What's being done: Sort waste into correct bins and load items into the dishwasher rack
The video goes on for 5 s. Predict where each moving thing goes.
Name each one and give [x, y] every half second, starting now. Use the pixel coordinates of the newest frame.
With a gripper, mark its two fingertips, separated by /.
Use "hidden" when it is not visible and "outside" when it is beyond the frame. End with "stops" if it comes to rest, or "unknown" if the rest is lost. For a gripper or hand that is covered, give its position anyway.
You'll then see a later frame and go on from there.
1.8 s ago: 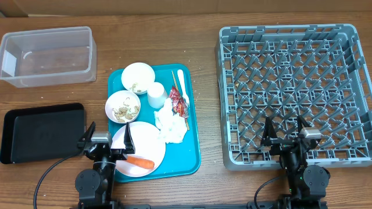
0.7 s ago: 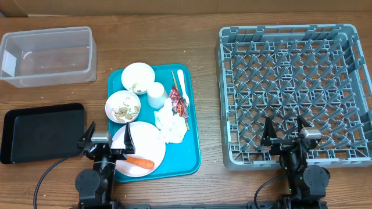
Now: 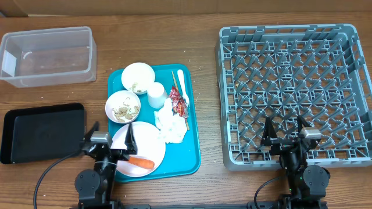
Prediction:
robot's left gripper: [99, 122]/[130, 123] [145, 131]/[160, 144] [138, 139]/[158, 155] [134, 142]/[155, 154] [117, 148]/[141, 134] [112, 180]/[126, 148] [124, 182]/[136, 152] [127, 178]/[138, 149] [130, 174]/[148, 146] [133, 182]/[145, 153] [134, 175]/[145, 148]

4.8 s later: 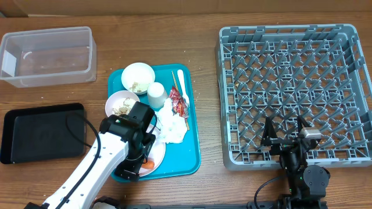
orange carrot: [139, 163] [139, 164] [139, 165] [141, 160] [142, 157] [121, 151] [85, 140] [56, 132] [55, 137] [54, 141] [54, 144]
robot's left gripper: [134, 176]/[146, 148] [134, 173]/[146, 147] [134, 176]/[146, 151] [136, 171]/[147, 147] [140, 162]/[143, 155] [133, 163]/[137, 157] [100, 127]/[104, 120] [51, 136]/[51, 128] [52, 139]/[53, 130] [53, 142]/[55, 130] [74, 117]/[77, 106]

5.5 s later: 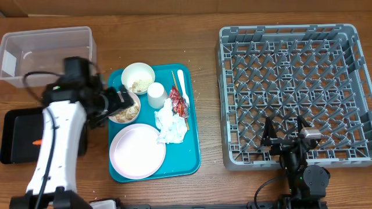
pink bowl: [123, 107] [123, 107] [123, 107] [122, 107] [120, 108] [113, 109] [87, 99] [68, 112] [53, 121] [51, 114] [44, 117]
robot's left gripper: [109, 116]/[134, 102] [122, 109]/[144, 105] [123, 110]/[141, 109] [133, 112]/[146, 113] [137, 114]/[138, 114] [135, 112]/[135, 112] [101, 89]/[102, 88] [69, 100]/[69, 100] [47, 108]/[47, 108] [48, 106]/[48, 106] [35, 111]/[35, 111]

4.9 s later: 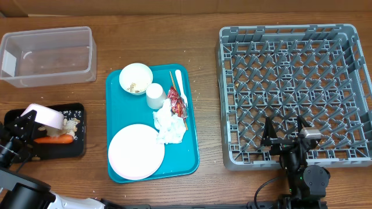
pink bowl: [43, 117] [60, 109] [79, 98] [97, 100] [114, 104] [124, 107] stops
robot's left gripper: [36, 111]/[36, 111] [38, 110]/[38, 110] [77, 93]/[77, 93] [132, 96]/[132, 96] [132, 102]/[132, 102] [138, 101]/[142, 100] [124, 92]/[149, 88] [113, 78]/[140, 71] [125, 84]/[149, 79] [136, 80]/[159, 78] [128, 81]/[153, 78]

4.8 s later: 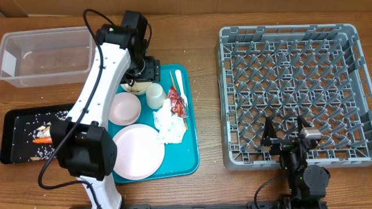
robot's left gripper: [131, 81]/[155, 79] [130, 93]/[158, 91] [131, 96]/[165, 93] [128, 65]/[160, 57] [124, 60]/[151, 52] [102, 69]/[127, 59] [105, 74]/[129, 66] [115, 78]/[138, 73] [120, 81]/[136, 78] [119, 82]/[129, 81] [123, 82]/[123, 82]

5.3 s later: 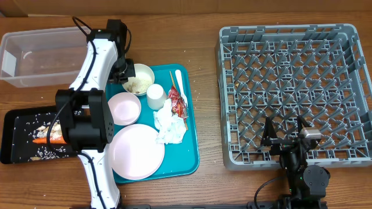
white bowl: [138, 80] [110, 68] [82, 56] [39, 67] [20, 108] [16, 122] hidden hidden hidden [10, 130] [9, 128]
robot's left gripper: [122, 82]/[122, 82] [113, 62]/[114, 62] [98, 54]/[98, 54] [10, 87]/[10, 86] outside outside outside outside outside outside outside

